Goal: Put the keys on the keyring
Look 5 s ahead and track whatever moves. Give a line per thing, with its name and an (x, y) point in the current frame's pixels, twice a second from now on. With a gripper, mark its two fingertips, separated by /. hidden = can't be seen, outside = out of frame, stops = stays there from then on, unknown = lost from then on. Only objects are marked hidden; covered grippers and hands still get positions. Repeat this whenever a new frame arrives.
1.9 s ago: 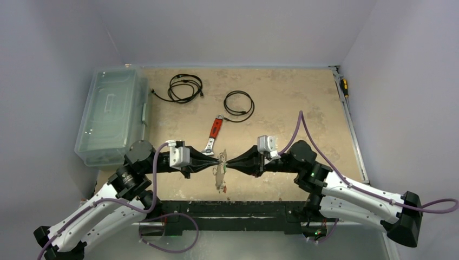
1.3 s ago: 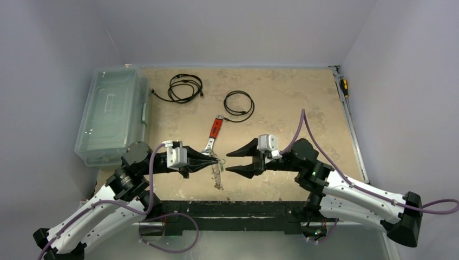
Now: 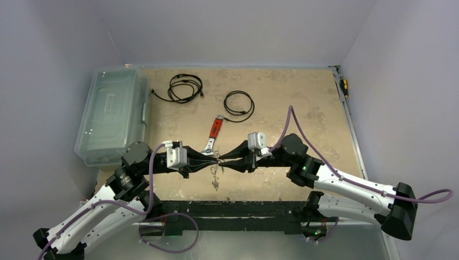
metal key holder plate with rings: (216, 169) (218, 169) (222, 160) (233, 165) (235, 171) (233, 175) (231, 179) (228, 179) (231, 178) (229, 176) (225, 173)
key with green tag: (222, 167) (221, 167) (228, 155) hidden hidden hidden hidden hidden hidden hidden (228, 169)
key with red tag: (216, 185) (225, 188) (224, 177) (235, 182) (235, 188) (235, 189) (230, 192) (228, 194) (236, 192) (235, 190) (229, 189)
robot's left gripper: (218, 159)/(218, 160) (218, 159)/(218, 160) (215, 152)/(216, 166) (216, 151)/(217, 161) (223, 155)/(223, 164) (227, 162)/(227, 169) (230, 162)/(229, 169) (231, 165)/(230, 169) (231, 168)/(231, 169) (228, 168)/(228, 168) (227, 164)/(227, 165)
robot's right gripper: (219, 163)/(219, 158) (217, 161)/(217, 161) (223, 148)/(223, 148) (235, 154)/(235, 154) (235, 162)/(235, 162) (233, 166)/(233, 166) (232, 168)/(232, 168) (232, 168)/(232, 168) (232, 168)/(232, 168) (234, 170)/(235, 157) (229, 166)/(232, 152)

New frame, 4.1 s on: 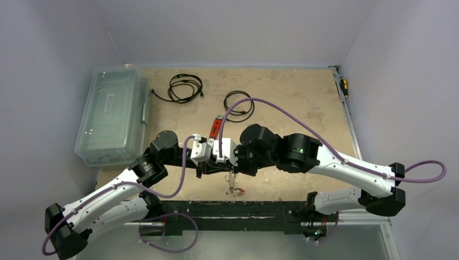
metal key holder plate with rings: (232, 178) (228, 175) (225, 172) (224, 171) stops
key with red tag: (239, 191) (233, 190) (227, 188) (230, 187) (230, 187) (229, 187) (228, 187) (227, 186) stops
robot's left gripper: (231, 168)/(231, 169) (228, 168)/(228, 168) (226, 163)/(227, 163) (225, 161)/(225, 162) (224, 161)/(224, 161) stops
robot's right gripper: (232, 168)/(232, 167) (235, 170)/(236, 156) (227, 164)/(232, 150) (225, 163)/(230, 154) (223, 160)/(225, 158) (225, 160)/(225, 160) (226, 160)/(226, 160) (226, 166)/(233, 155) (221, 168)/(227, 156) stops

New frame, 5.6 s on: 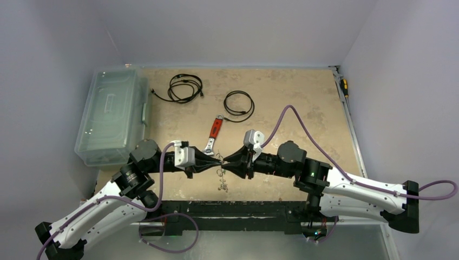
metal key holder plate with rings: (222, 171) (222, 173) (221, 173) (222, 175) (225, 176) (228, 176) (229, 177) (227, 175) (228, 177) (229, 177) (226, 176)
key with green tag: (224, 169) (224, 169) (225, 170) (226, 172) (229, 173) (232, 172) (233, 172) (234, 172) (234, 172) (234, 173) (230, 174)
key with red tag: (224, 187) (223, 189) (223, 189) (223, 190) (228, 194) (232, 194) (235, 193) (230, 191) (232, 193) (233, 194) (229, 192)
robot's left gripper: (221, 162)/(221, 163) (222, 163)/(222, 164) (222, 164)/(222, 165) (222, 165)/(222, 166) (222, 159)/(222, 170) (224, 161)/(224, 171) (227, 163)/(227, 172) (229, 163)/(228, 170) (230, 164)/(230, 169) stops
robot's right gripper: (221, 165)/(223, 159) (221, 166)/(222, 161) (222, 166)/(223, 164) (223, 167)/(223, 167) (226, 170)/(226, 170) (229, 166)/(229, 166) (231, 168)/(231, 168) (231, 167)/(231, 167) (230, 167)/(230, 167) (230, 168)/(230, 168) (230, 169)/(232, 159)

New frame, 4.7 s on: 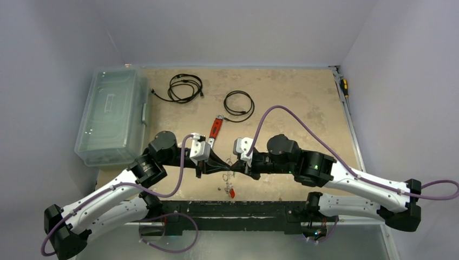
metal key holder plate with rings: (228, 177) (225, 175) (224, 172) (223, 172) (222, 172) stops
key with green tag: (234, 173) (227, 175) (226, 172) (225, 171) (224, 171) (224, 171) stops
key with red tag: (232, 193) (227, 192) (227, 188) (225, 188) (224, 187) (222, 187) stops
robot's left gripper: (230, 167)/(230, 168) (226, 165)/(226, 166) (225, 163)/(225, 164) (223, 162)/(223, 163) (223, 162)/(223, 163) (223, 162)/(223, 163) (223, 163)/(223, 163) (222, 163)/(222, 164) (220, 162)/(220, 163) stops
robot's right gripper: (230, 168)/(230, 168) (234, 167)/(236, 154) (227, 167)/(229, 156) (227, 163)/(227, 163) (225, 169)/(227, 160) (224, 169)/(225, 163) (225, 166)/(225, 166) stops

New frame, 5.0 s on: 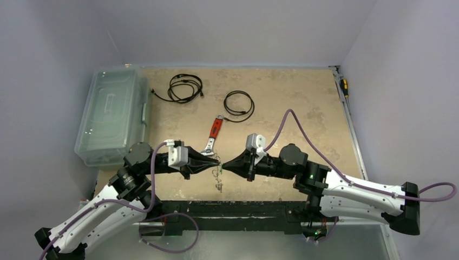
key with green tag: (221, 169) (219, 165) (220, 164) (219, 164) (219, 163) (219, 164) (220, 166) (220, 167) (218, 168) (222, 167) (229, 165)
robot's left gripper: (218, 161)/(219, 162) (217, 155)/(217, 156) (218, 155)/(219, 156) (219, 155)/(219, 156) (219, 155)/(219, 156) (218, 155)/(218, 156) (218, 156)/(218, 157) (218, 158)/(218, 159) (218, 160)/(218, 161) (217, 151)/(218, 168) (221, 154)/(221, 169)
robot's right gripper: (223, 166)/(223, 165) (225, 173)/(228, 162) (226, 167)/(230, 153) (221, 165)/(225, 151) (216, 163)/(219, 152) (216, 163)/(218, 155) (216, 161)/(217, 157) (215, 163)/(215, 160) (215, 163)/(215, 162) (218, 164)/(218, 164) (226, 159)/(226, 159)

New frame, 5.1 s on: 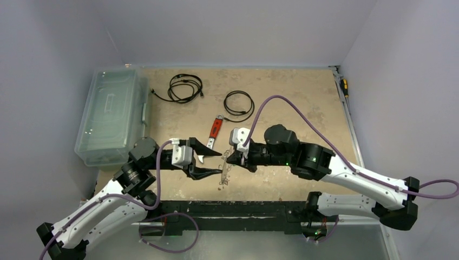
key with red tag: (225, 182) (227, 189) (228, 192) (228, 191) (228, 192) (225, 191) stops
robot's left gripper: (222, 156)/(222, 170) (225, 158)/(224, 170) (228, 164)/(228, 169) (229, 166)/(229, 170) (229, 168)/(229, 168) (227, 167)/(227, 168) stops
robot's right gripper: (227, 159)/(227, 159) (230, 166)/(230, 166) (229, 168)/(229, 168) (229, 168)/(229, 168) (229, 170)/(229, 163) (231, 166)/(232, 154) (228, 168)/(230, 160) (228, 165)/(228, 164) (227, 170)/(228, 164) (227, 171)/(228, 164) (227, 167)/(227, 167)

